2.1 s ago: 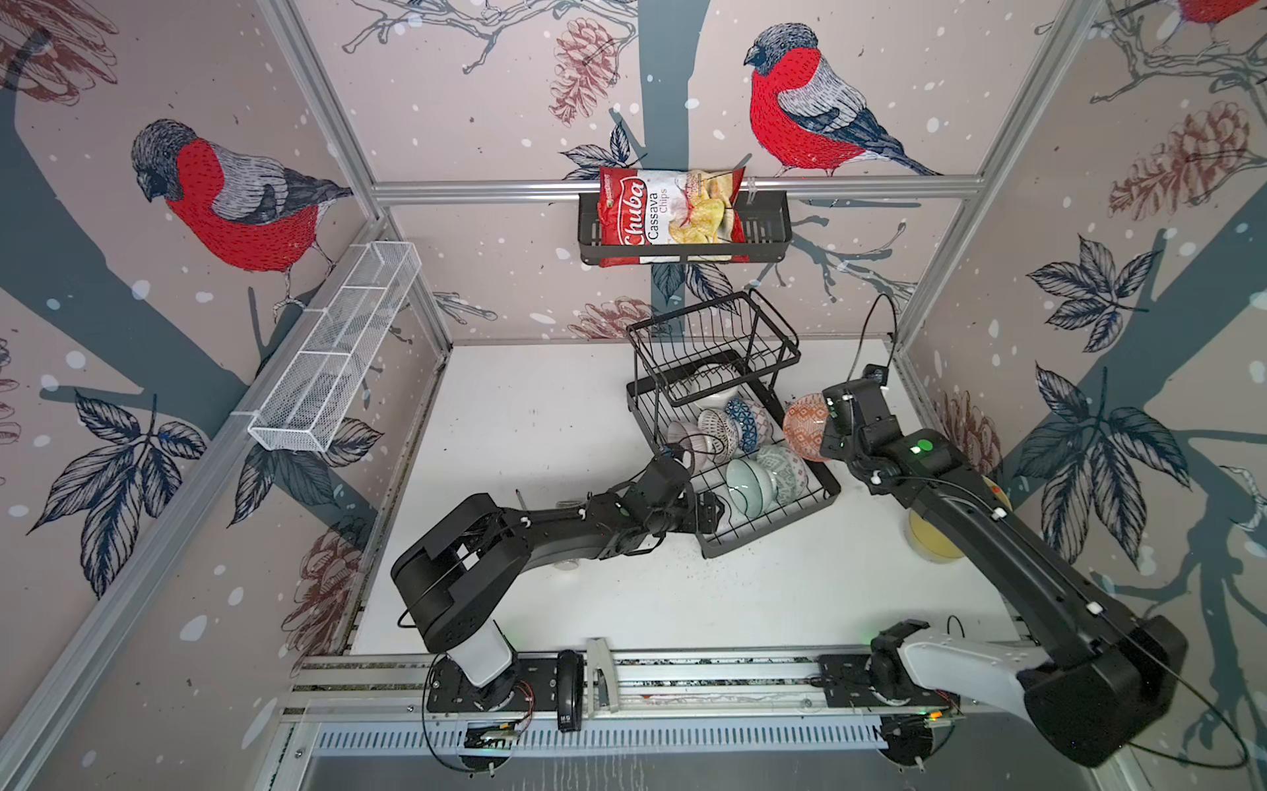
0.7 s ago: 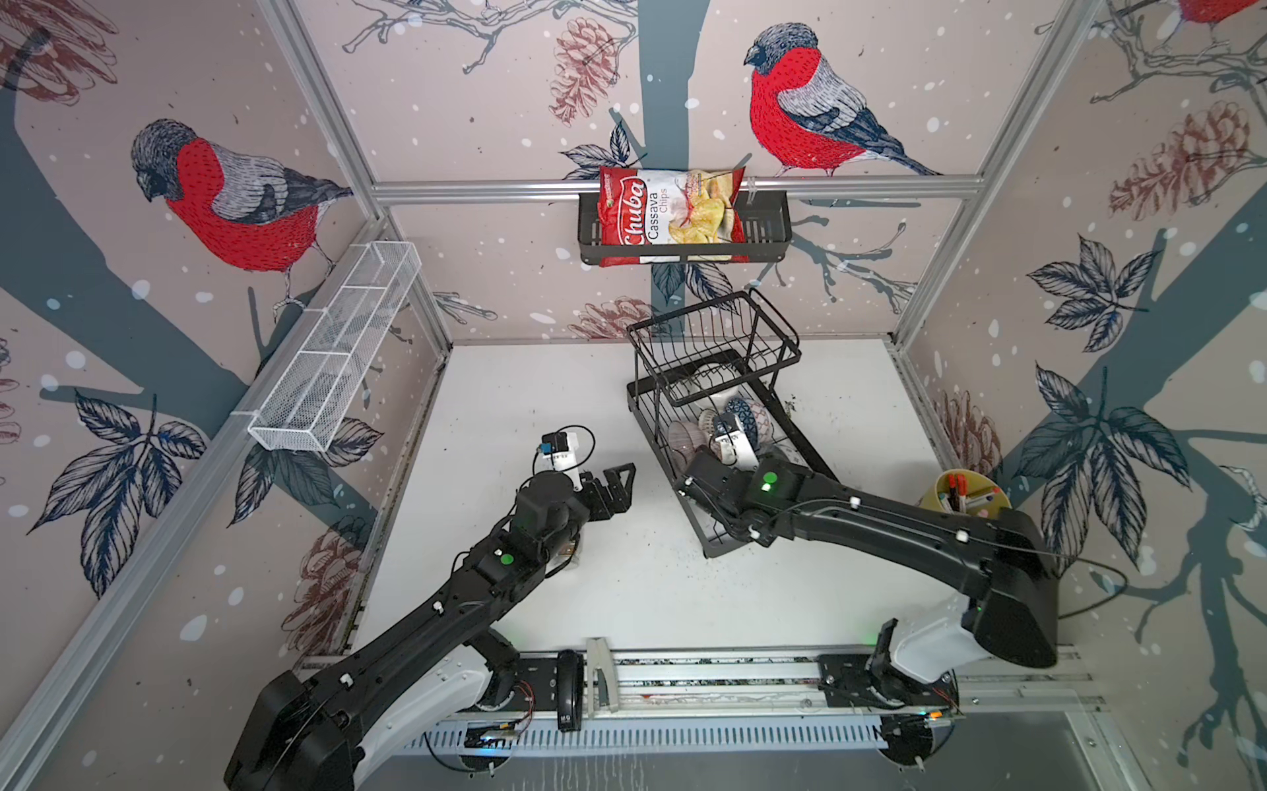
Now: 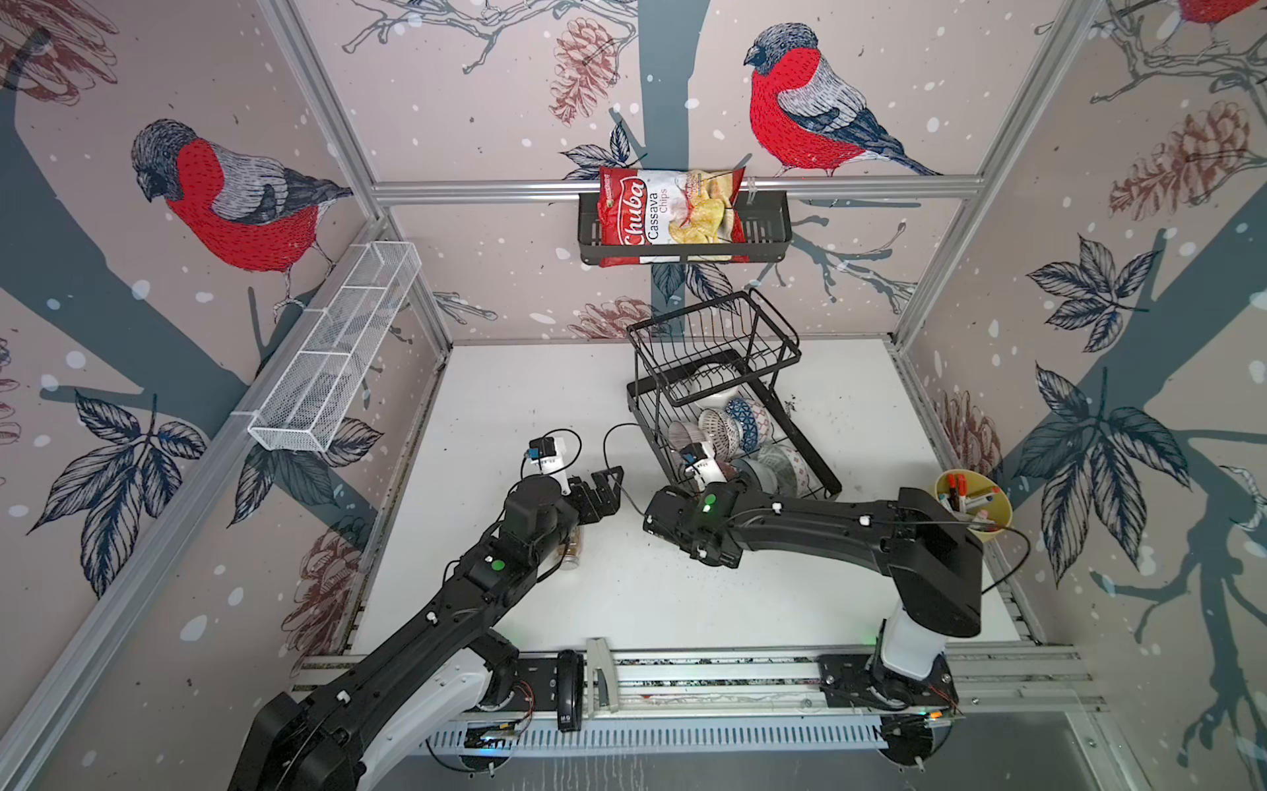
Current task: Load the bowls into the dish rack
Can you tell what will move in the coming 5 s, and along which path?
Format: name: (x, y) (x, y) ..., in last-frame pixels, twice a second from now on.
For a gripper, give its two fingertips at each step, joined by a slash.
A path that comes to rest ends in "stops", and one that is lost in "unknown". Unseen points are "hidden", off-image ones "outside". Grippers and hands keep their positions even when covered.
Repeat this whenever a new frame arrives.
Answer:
robot's right gripper: (743, 478)/(746, 476) (743, 481)/(745, 479) (741, 477)/(743, 475) (736, 481)/(738, 479) (728, 485)/(730, 483) (720, 489)/(722, 487) (718, 495)/(722, 490) (711, 500)/(718, 491) (700, 499)/(709, 490) (698, 496)/(707, 486) (709, 492)/(718, 484)

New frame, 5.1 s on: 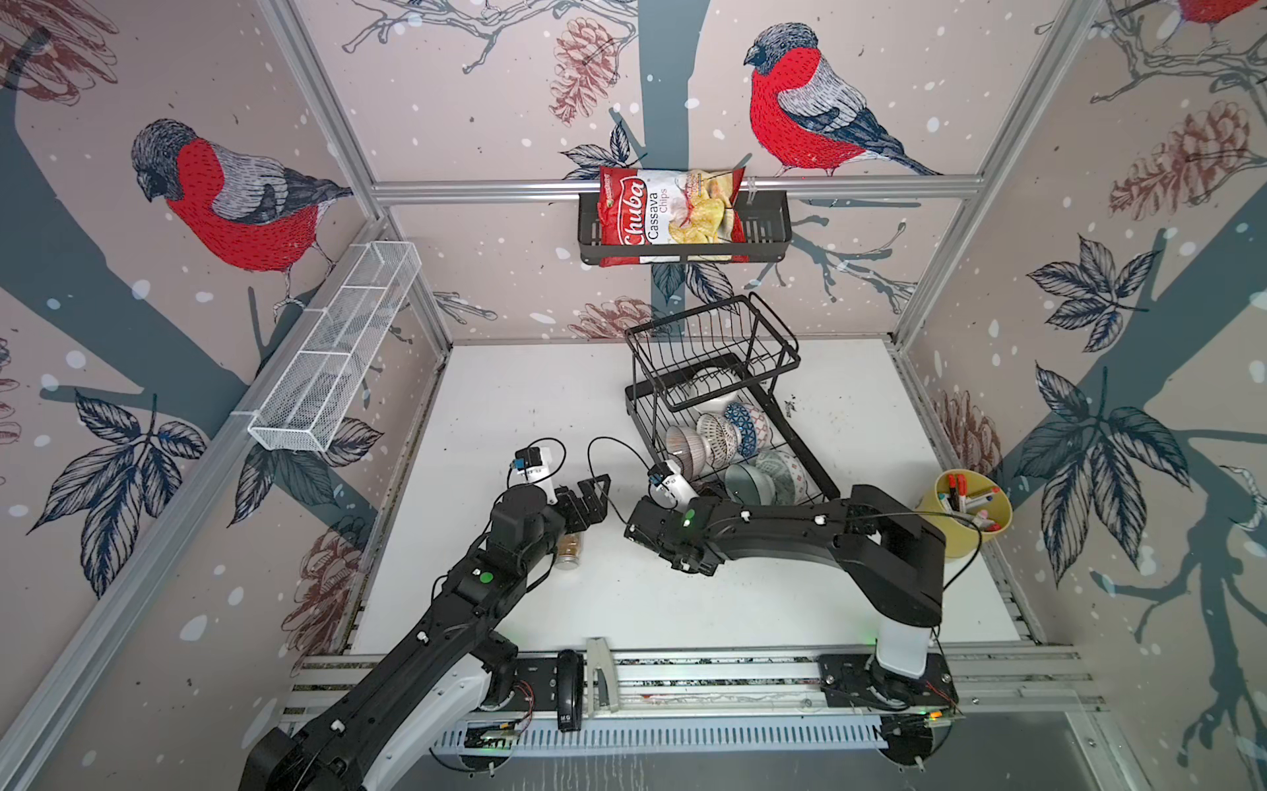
robot's left gripper: (569, 488)/(608, 478) (569, 485)/(608, 474) (569, 484)/(608, 473) (568, 482)/(607, 472) (564, 482)/(603, 470) (514, 470)/(555, 448) (455, 490)/(499, 457) (443, 495)/(487, 464) stops
robot's right gripper: (710, 493)/(719, 484) (701, 500)/(720, 483) (692, 496)/(715, 476) (687, 490)/(716, 468) (704, 461)/(747, 441) (792, 435)/(848, 438) (816, 418)/(869, 424) (829, 422)/(879, 431) (839, 433)/(889, 445) stops

